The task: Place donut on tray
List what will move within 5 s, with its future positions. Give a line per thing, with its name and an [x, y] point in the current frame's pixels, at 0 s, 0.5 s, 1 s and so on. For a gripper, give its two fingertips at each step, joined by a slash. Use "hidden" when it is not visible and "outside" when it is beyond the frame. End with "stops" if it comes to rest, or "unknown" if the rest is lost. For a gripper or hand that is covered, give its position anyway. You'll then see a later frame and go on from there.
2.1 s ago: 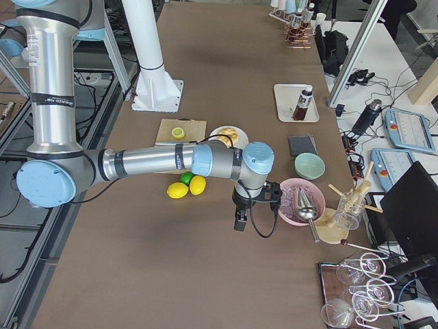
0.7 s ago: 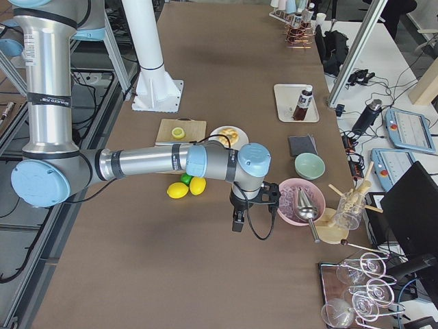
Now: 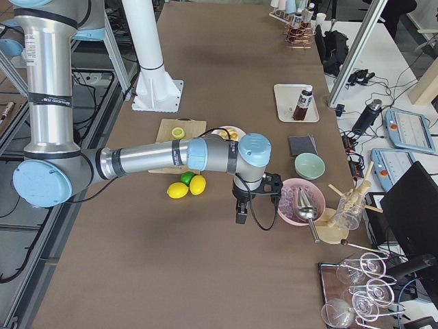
white plate with donut: [229, 139] [229, 139] [229, 139] [229, 139] [229, 139] [229, 139] [229, 139] [228, 139] [227, 135] [230, 116] [236, 97]
robot's right gripper: [240, 197]/[239, 220] [242, 169]/[244, 190] [240, 152]/[241, 171] [235, 147]/[236, 164] [231, 144]/[231, 160] [228, 148]/[228, 161] [226, 155]/[226, 161] [225, 156]/[225, 160] [225, 153]/[225, 154] [231, 134]/[231, 135] [242, 104]/[242, 104]

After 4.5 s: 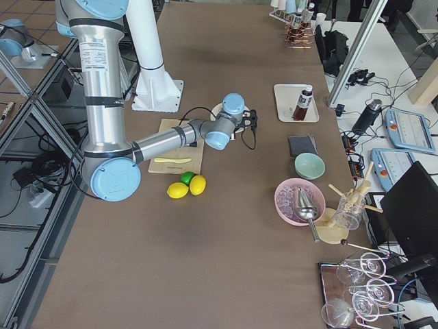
white plate with donut: [230, 115] [236, 97] [242, 78] [242, 72] [241, 70] [241, 68] [241, 68] [241, 67] [241, 67] [242, 67] [247, 68]
robot's left gripper: outside outside [258, 0]/[257, 3] [256, 24]/[256, 24] [248, 48]/[248, 49] [245, 53]/[245, 54] [245, 55]/[245, 56] [244, 56]/[244, 56] [243, 57]/[243, 57] stops
robot's right gripper: [231, 133]/[231, 134] [242, 103]/[242, 103] [242, 88]/[242, 89] [238, 83]/[238, 84] [237, 81]/[237, 81] [236, 79]/[236, 80] [236, 78]/[236, 79] [236, 78]/[236, 79] [236, 78]/[236, 78] [237, 76]/[237, 79] [244, 66]/[242, 81]

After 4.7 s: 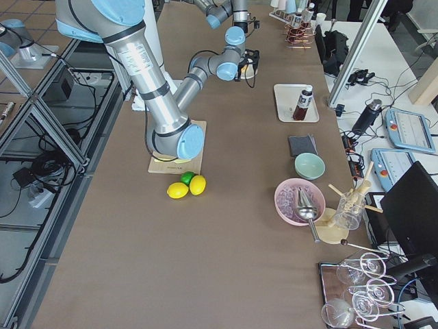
white plate with donut: [242, 67] [249, 68] [256, 68] [264, 69] [276, 72] [287, 74] [295, 80] [296, 88] [295, 91] [294, 94] [294, 95]
robot's left gripper: [241, 59]/[241, 59] [242, 60]/[242, 60] [248, 61]/[248, 61] [260, 59]/[260, 59] [272, 59]/[273, 60] [285, 60]/[285, 61] [287, 72]/[287, 72] [288, 78]/[288, 78] [288, 80]/[288, 80] [286, 80]/[290, 83] [287, 61]/[291, 65]
robot's right gripper: [239, 74]/[238, 80] [247, 64]/[243, 80] [251, 72]/[247, 89] [250, 103]/[246, 120] [241, 149]/[239, 168] [231, 178]/[231, 199] [228, 184]/[228, 205] [228, 185]/[227, 206] [227, 185]/[227, 206] [228, 185]/[227, 207] [228, 190]/[227, 212]

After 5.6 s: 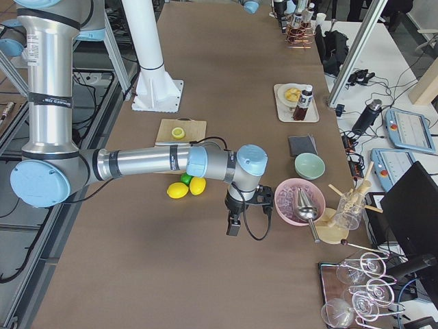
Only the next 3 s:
robot's left gripper: [280, 27]/[283, 33] [274, 5]/[274, 13] outside outside stops
robot's right gripper: [230, 210]/[230, 233] [232, 221]/[230, 245] [231, 222]/[228, 246] [231, 222]/[228, 246] [236, 218]/[234, 242] stops

